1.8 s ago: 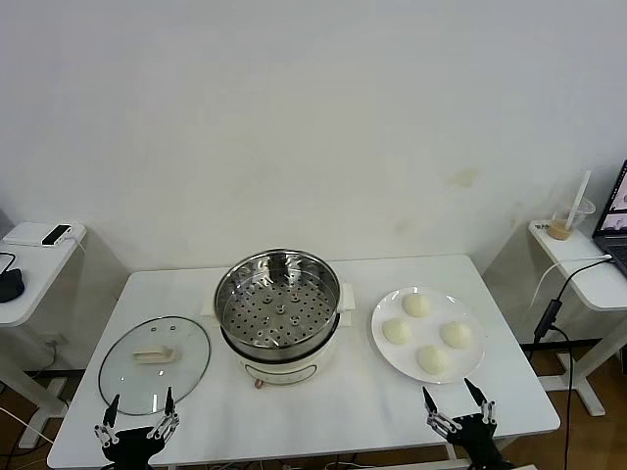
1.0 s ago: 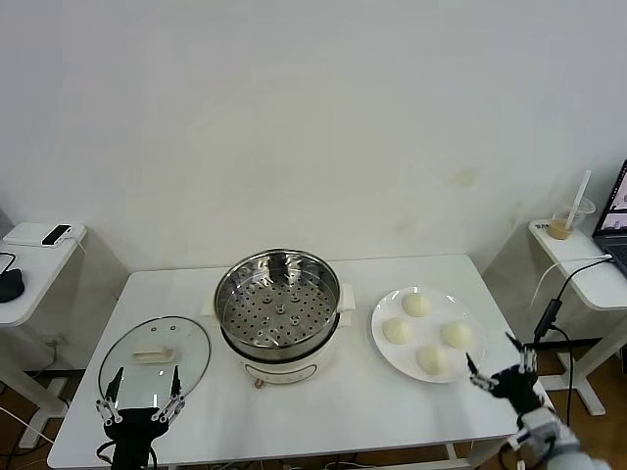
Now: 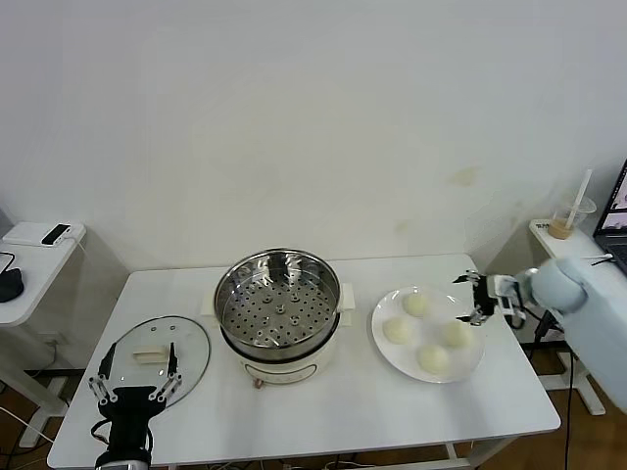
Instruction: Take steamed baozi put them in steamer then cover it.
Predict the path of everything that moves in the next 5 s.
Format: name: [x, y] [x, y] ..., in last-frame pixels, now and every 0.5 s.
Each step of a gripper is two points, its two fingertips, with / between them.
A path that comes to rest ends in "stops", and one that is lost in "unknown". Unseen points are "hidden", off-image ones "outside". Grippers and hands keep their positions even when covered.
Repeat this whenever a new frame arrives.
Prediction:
white baozi: [416, 305] [416, 305] [416, 305] [416, 305] [417, 303] [422, 289] [392, 238] [315, 242] [290, 264] [283, 277] [281, 276]
robot's left gripper: [114, 346]/[171, 346] [106, 337]/[163, 337] [97, 342]/[156, 342] [93, 341]/[152, 341] [91, 340]/[150, 339] [97, 339]/[155, 340] [99, 339]/[157, 340] [88, 338]/[146, 337] [71, 343]/[132, 340] [63, 343]/[124, 339] [60, 341]/[121, 337]
robot's right gripper: [449, 286]/[452, 319] [432, 290]/[437, 320] [421, 289]/[426, 318] [418, 294]/[422, 319] [421, 296]/[424, 313] [425, 271]/[429, 290] [375, 222]/[381, 243] [302, 238]/[314, 259] [285, 259]/[302, 273] [275, 271]/[294, 283] [269, 266]/[297, 280]

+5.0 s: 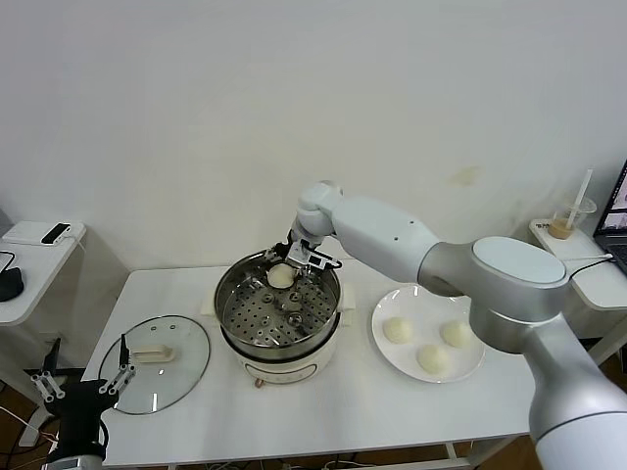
white baozi: [397, 330] [397, 330] [397, 330] [397, 330] [397, 330] [397, 330] [396, 329] [396, 321] [379, 295] [330, 256] [278, 264]
robot's left gripper: [60, 341]/[121, 337] [61, 334]/[124, 331] [56, 324]/[119, 322] [58, 321]/[121, 319] [58, 321]/[121, 320] [58, 320]/[121, 318] [60, 315]/[123, 314] [57, 314]/[121, 313] [54, 312]/[119, 311] [58, 308]/[122, 307] [50, 309]/[114, 308]
robot's right gripper: [269, 266]/[297, 280] [274, 233]/[301, 258] [355, 230]/[368, 266] [409, 286]/[415, 321] [411, 307]/[416, 340] [402, 312]/[406, 343] [398, 314]/[401, 342] [399, 318]/[402, 338] [397, 269]/[400, 291] [335, 225]/[337, 250] [269, 259]/[269, 283]

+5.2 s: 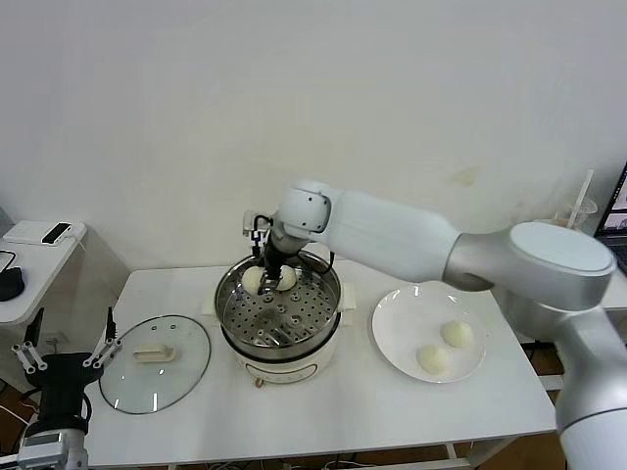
white baozi: [256, 280] [246, 297] stops
white baozi: [433, 359] [433, 359] [433, 359] [433, 359] [433, 359] [433, 359] [433, 359] [433, 359] [433, 359] [435, 353] [434, 329]
robot's left gripper: [43, 311]/[108, 310] [35, 312]/[102, 310] [31, 310]/[99, 308] [33, 308]/[100, 307] [49, 310]/[114, 310] [61, 313]/[124, 314] stops
robot's right gripper: [259, 272]/[258, 296] [251, 287]/[249, 310] [254, 278]/[252, 311] [290, 241]/[295, 277] [392, 261]/[401, 298] [454, 318]/[462, 356] [449, 332]/[458, 369] [438, 338]/[445, 373] [433, 343]/[440, 375] [435, 347]/[439, 370] [437, 319]/[440, 341]

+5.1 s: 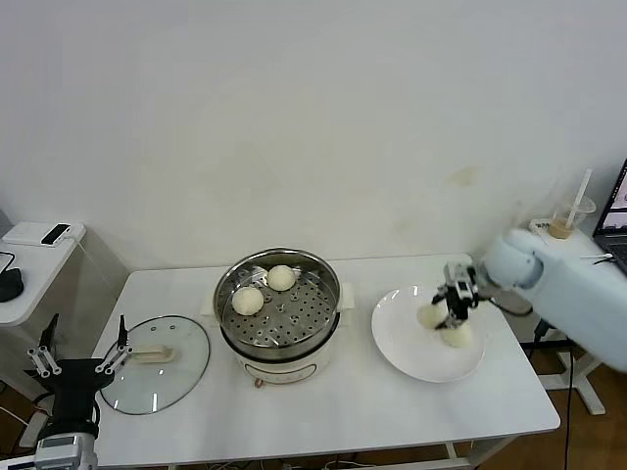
white baozi: [432, 316] [372, 249] [306, 274] [283, 303] [274, 322] [269, 330] stops
robot's left gripper: [58, 316]/[120, 317] [51, 315]/[115, 315] [39, 314]/[105, 313] [27, 316]/[95, 313] [24, 316]/[92, 313] [24, 315]/[93, 312] [27, 312]/[95, 310] [36, 307]/[103, 306] [52, 306]/[116, 307] [65, 309]/[128, 310] [60, 312]/[123, 313]
robot's right gripper: [433, 300]/[436, 323] [370, 233]/[374, 258] [292, 266]/[305, 290] [278, 296]/[298, 314] [265, 315]/[287, 328] [262, 323]/[286, 336] [265, 303]/[298, 325] [310, 251]/[332, 283] [407, 265]/[419, 300] [467, 301]/[477, 336] [462, 308]/[471, 340]

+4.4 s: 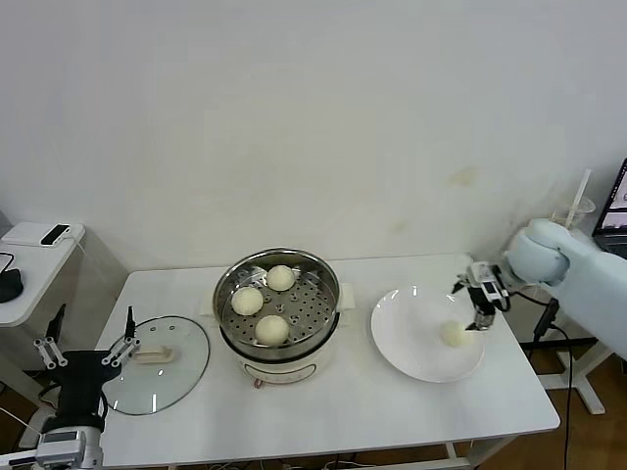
white baozi: [457, 334] [457, 334] [457, 334] [456, 333] [453, 326] [441, 295] [395, 257] [327, 254] [307, 283] [310, 295] [309, 295]
robot's left gripper: [64, 307]/[127, 309] [62, 311]/[125, 312] [60, 312]/[123, 313] [59, 313]/[121, 313] [59, 313]/[122, 313] [74, 320]/[132, 320] [62, 339]/[118, 335] [52, 347]/[107, 341] [49, 344]/[105, 337] [51, 341]/[107, 334] [54, 339]/[110, 332]
robot's right gripper: [458, 295]/[468, 330] [467, 306]/[476, 340] [454, 314]/[462, 346] [454, 318]/[461, 348] [457, 322]/[462, 344] [451, 297]/[455, 319] [394, 239]/[399, 265] [321, 241]/[325, 268] [309, 273]/[311, 299] [313, 283]/[315, 308] [309, 284]/[311, 308]

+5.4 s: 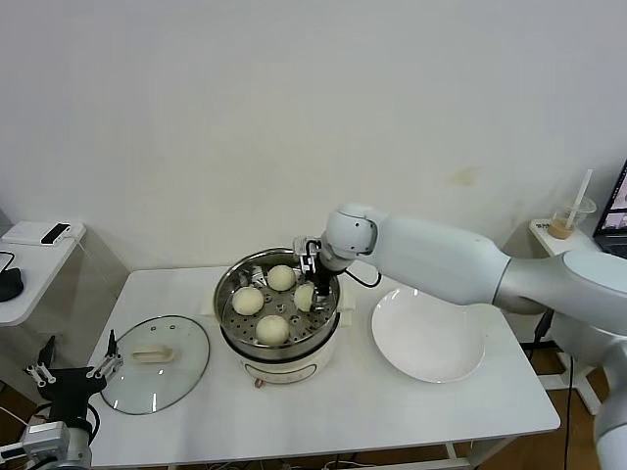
robot's left gripper: [54, 338]/[110, 332] [55, 335]/[111, 329] [62, 332]/[118, 326] [80, 334]/[134, 331] [86, 337]/[131, 351] [135, 340]/[151, 364] [144, 339]/[149, 363] [144, 331]/[147, 355] [146, 325]/[149, 349] [144, 322]/[148, 344] [147, 334]/[150, 342]
robot's right gripper: [309, 281]/[311, 311] [304, 263]/[306, 298] [309, 224]/[296, 262] [390, 198]/[355, 225] [496, 265]/[452, 273] [529, 310]/[483, 310] [533, 330]/[485, 328] [530, 337]/[482, 333] stops

